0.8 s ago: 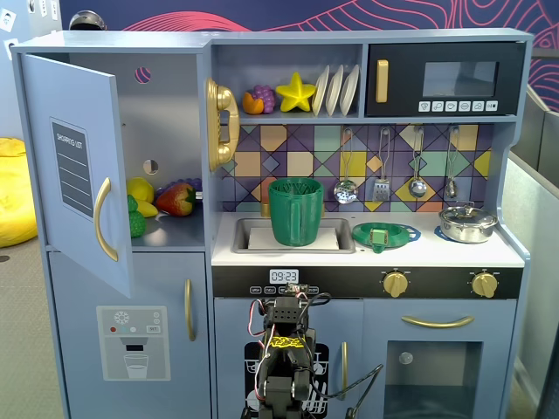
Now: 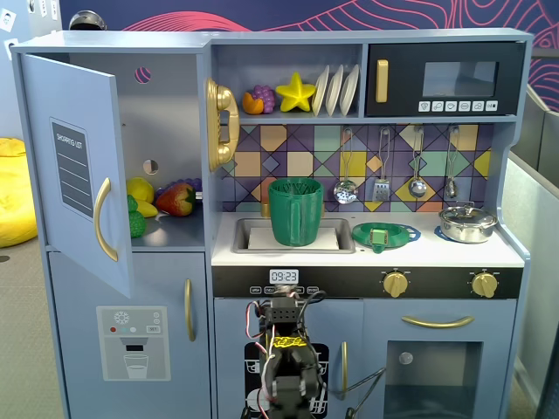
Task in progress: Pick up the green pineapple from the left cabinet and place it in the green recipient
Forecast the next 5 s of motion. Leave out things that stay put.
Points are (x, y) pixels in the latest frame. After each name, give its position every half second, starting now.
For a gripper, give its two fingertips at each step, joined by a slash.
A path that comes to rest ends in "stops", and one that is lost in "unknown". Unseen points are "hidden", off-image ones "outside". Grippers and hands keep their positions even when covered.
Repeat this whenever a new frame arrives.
green toy pineapple: (133, 219) (133, 219) (133, 219) (133, 219) (133, 219) (133, 219) (133, 219) (133, 219) (134, 217) (133, 218) (188, 199)
gripper: (291, 367)/(291, 367) (210, 266)/(210, 266) (185, 221)/(185, 221) (173, 198)/(157, 202) (159, 202)/(140, 208) (156, 218)/(138, 226) (150, 210)/(133, 217) (144, 206)/(126, 212) (141, 205)/(127, 209) (138, 201)/(130, 205) (167, 191)/(159, 196)

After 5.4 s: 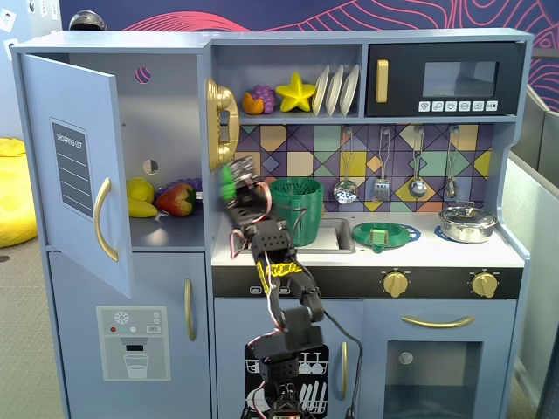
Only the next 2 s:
gripper: (244, 175)/(235, 178) (296, 140)/(287, 142) (310, 140)/(290, 141) (311, 140)/(288, 141) (303, 200)/(288, 202)

